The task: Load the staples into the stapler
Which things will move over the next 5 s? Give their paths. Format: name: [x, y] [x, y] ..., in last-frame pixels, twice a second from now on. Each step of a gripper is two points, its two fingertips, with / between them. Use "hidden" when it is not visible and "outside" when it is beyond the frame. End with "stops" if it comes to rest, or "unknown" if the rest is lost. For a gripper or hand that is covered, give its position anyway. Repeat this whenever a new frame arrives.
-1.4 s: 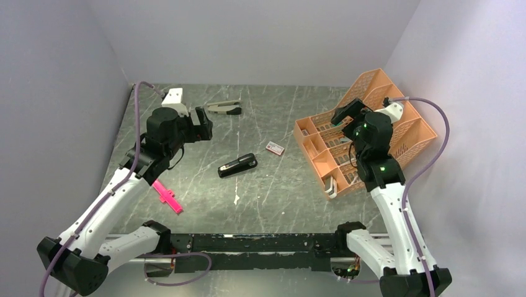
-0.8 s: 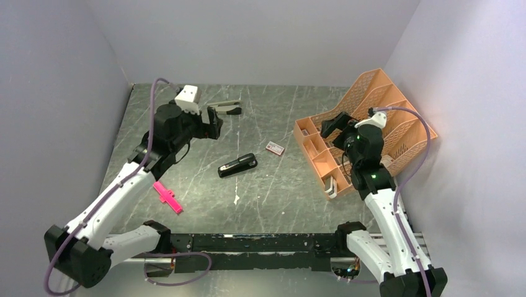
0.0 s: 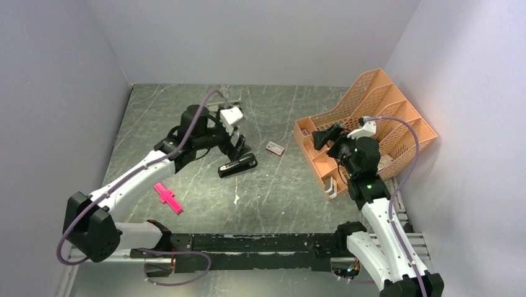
black stapler: [238, 166] [238, 166] [238, 166] [238, 166] [238, 166] [238, 166] [239, 166] [244, 164] [257, 170] stops
robot's left gripper: [238, 129]/[251, 148] [243, 150]/[251, 170] [247, 150]/[254, 167] [249, 154]/[254, 165] [246, 157]/[251, 166] [247, 156]/[251, 165] [248, 157]/[251, 163] [247, 149]/[251, 155] [258, 160]/[261, 165] [256, 156]/[261, 161] [257, 156]/[262, 161]
robot's right gripper: [314, 132]/[333, 137] [311, 135]/[330, 139] [309, 137]/[328, 140] [308, 138]/[327, 141] [308, 139]/[326, 142] [308, 139]/[325, 142] [308, 139]/[325, 142] [305, 135]/[320, 140] [277, 146]/[288, 148] [269, 151]/[279, 152] [268, 149]/[276, 150]

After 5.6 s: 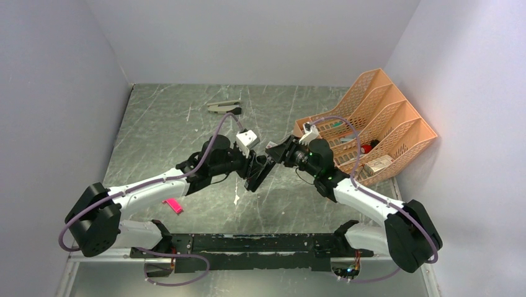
black stapler: [260, 173] [260, 173] [260, 172] [261, 165] [262, 166] [274, 156] [270, 158] [269, 159] [269, 160] [267, 162] [256, 175]
robot's left gripper: [260, 161]/[264, 166] [260, 160]/[265, 165] [260, 159]/[265, 164] [244, 155]/[249, 160] [234, 174]/[238, 178] [219, 174]/[230, 178] [236, 154]/[251, 166] [256, 161]/[265, 178] [261, 167]/[266, 176] [258, 166]/[260, 171] [244, 175]/[245, 181]
robot's right gripper: [267, 150]/[272, 151] [266, 151]/[271, 152] [267, 152]/[269, 152] [280, 143]/[281, 143] [284, 139]/[286, 140] [291, 127]/[292, 127] [290, 128]/[291, 128] [288, 130]/[289, 130] [288, 131]/[288, 132] [289, 131]/[290, 132] [296, 130]/[300, 133]

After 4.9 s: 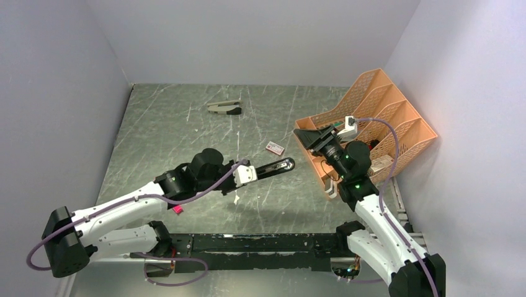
black stapler: [258, 173] [242, 191] [240, 190] [239, 189] [239, 189] [239, 189] [239, 189] [238, 187] [226, 178] [214, 169] [202, 159]
robot's left gripper: [245, 174]/[247, 180] [235, 187]/[235, 193] [234, 185]/[234, 191] [234, 184]/[233, 190] [237, 180]/[236, 188] [229, 144]/[238, 159] [183, 124]/[204, 128] [182, 125]/[202, 128] [171, 126]/[192, 127] [156, 126]/[177, 124] [155, 124]/[176, 122]
robot's right gripper: [296, 129]/[300, 132] [292, 139]/[298, 140] [287, 151]/[294, 152] [287, 153]/[295, 153] [287, 154]/[296, 154] [261, 173]/[269, 167] [245, 188]/[251, 176] [250, 192]/[253, 184] [234, 183]/[236, 181] [210, 165]/[212, 163] [209, 169]/[216, 159]

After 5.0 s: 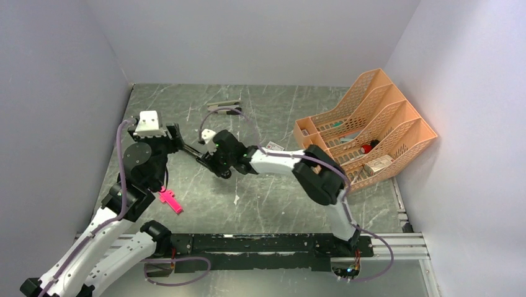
beige stapler: [224, 107] [224, 107] [224, 107] [224, 107] [224, 107] [224, 107] [225, 109] [227, 111] [229, 113] [252, 132] [243, 148]
robot's left gripper: [155, 124]/[176, 122] [182, 118]/[204, 121] [214, 82]/[230, 90] [219, 89]/[228, 97] [224, 99]/[231, 106] [224, 96]/[232, 103] [227, 100]/[232, 104] [231, 105]/[232, 105] [229, 109]/[230, 109] [252, 122]/[252, 123] [243, 147]/[243, 147]
robot's right gripper: [211, 169]/[218, 159] [252, 153]/[263, 147] [262, 171]/[272, 165] [264, 179]/[275, 173] [264, 182]/[274, 176] [265, 183]/[275, 177] [265, 185]/[275, 178] [265, 185]/[275, 178] [272, 166]/[283, 162] [271, 160]/[283, 153] [257, 180]/[265, 165]

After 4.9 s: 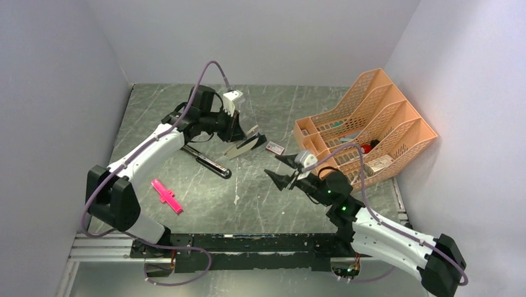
beige stapler: [245, 144] [239, 158] [233, 172] [232, 174] [236, 174] [240, 187] [240, 197] stops
robot's left gripper: [247, 138]/[247, 138] [238, 160]/[239, 161] [238, 165]/[239, 165] [238, 167]/[239, 168] [238, 156]/[244, 166] [212, 124]/[228, 139] [205, 129]/[223, 145] [207, 136]/[223, 154] [216, 144]/[227, 163] [244, 175]/[241, 196] [250, 187]/[246, 205]
robot's right gripper: [265, 169]/[274, 156] [249, 192]/[251, 177] [244, 181]/[244, 170] [244, 177]/[243, 173] [247, 180]/[247, 174] [239, 193]/[241, 185] [242, 201]/[245, 195] [238, 199]/[242, 190] [247, 195]/[257, 180] [268, 174]/[281, 168] [268, 177]/[281, 171]

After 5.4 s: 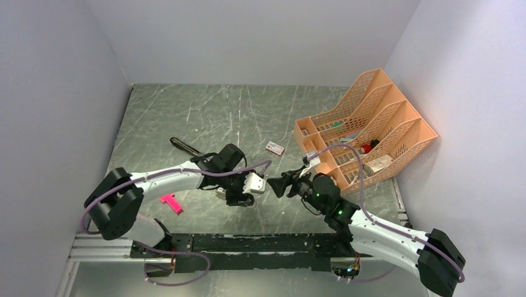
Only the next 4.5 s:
beige stapler: [237, 198] [237, 198] [243, 190] [249, 182] [250, 181] [251, 180] [256, 173] [270, 154] stops
robot's left gripper: [250, 190]/[247, 206] [249, 192]/[247, 201] [251, 182]/[252, 189] [254, 170]/[257, 176] [257, 167]/[260, 172] [257, 166]/[261, 171] [247, 163]/[251, 168] [210, 161]/[220, 168] [202, 153]/[220, 165] [245, 152]/[258, 174]
robot's right gripper: [269, 178]/[282, 173] [270, 179]/[281, 175] [275, 172]/[286, 172] [273, 160]/[282, 163] [269, 160]/[276, 163] [265, 163]/[267, 163] [278, 157]/[278, 157] [302, 132]/[303, 132] [302, 130]/[303, 131] [298, 132]/[298, 133]

